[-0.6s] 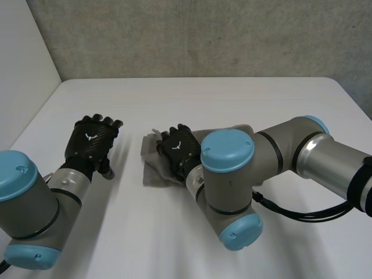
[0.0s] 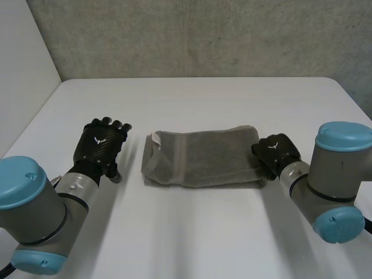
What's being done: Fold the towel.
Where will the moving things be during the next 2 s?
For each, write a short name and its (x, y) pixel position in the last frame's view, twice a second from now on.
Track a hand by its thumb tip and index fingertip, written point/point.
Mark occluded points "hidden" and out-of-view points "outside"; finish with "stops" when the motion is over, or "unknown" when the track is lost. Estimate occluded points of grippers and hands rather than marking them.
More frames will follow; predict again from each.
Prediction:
grey towel: (202, 158) (202, 158) (232, 166) (207, 168) (211, 172)
left robot hand: (117, 180)/(129, 127) (118, 181)/(130, 128) (117, 177)/(129, 123) (144, 139)/(143, 78) (178, 188)/(187, 136)
right robot hand: (269, 177)/(255, 151) (259, 184)/(247, 153) (290, 171)/(280, 148) (181, 190)/(168, 169) (231, 189)/(213, 143)

